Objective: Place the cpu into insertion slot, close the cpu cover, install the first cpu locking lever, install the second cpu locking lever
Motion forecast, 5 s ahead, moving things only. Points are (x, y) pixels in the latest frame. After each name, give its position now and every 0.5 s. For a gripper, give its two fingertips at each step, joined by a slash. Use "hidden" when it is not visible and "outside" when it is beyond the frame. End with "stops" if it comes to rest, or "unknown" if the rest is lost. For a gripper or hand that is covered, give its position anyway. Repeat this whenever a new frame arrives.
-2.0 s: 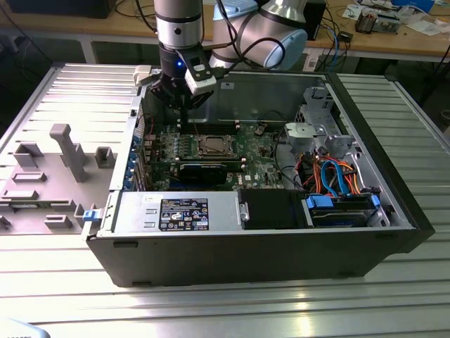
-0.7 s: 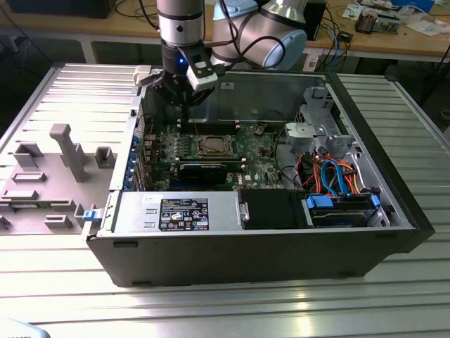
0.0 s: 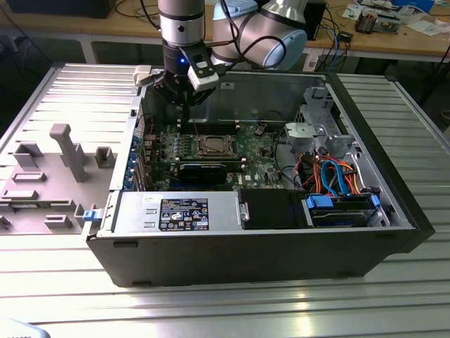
metal CPU locking lever: (195, 127) (196, 127) (197, 127) (198, 127) (201, 127) (205, 128) (208, 128) stops
gripper: (187, 119)/(187, 119) (189, 119)/(189, 119) (191, 119)/(191, 119) (193, 119)/(193, 119) (194, 119)/(194, 119) (196, 119)/(196, 119) (199, 119)/(199, 119) (201, 119)/(201, 119) stops

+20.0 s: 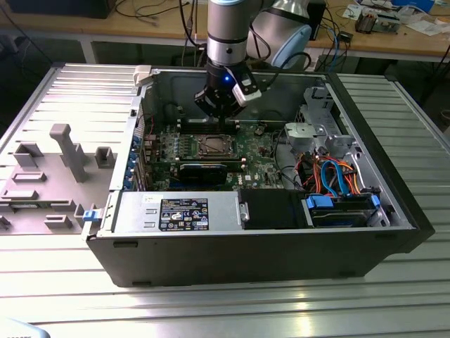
gripper: (221, 129)/(221, 129) (221, 128)/(221, 128) (221, 127)/(221, 127) (221, 126)/(221, 126) (221, 125)/(221, 125) (222, 124)/(221, 124) (222, 123)/(222, 123) (222, 123)/(222, 123) (222, 123)/(222, 123) (223, 119)/(223, 119) (223, 119)/(223, 119)

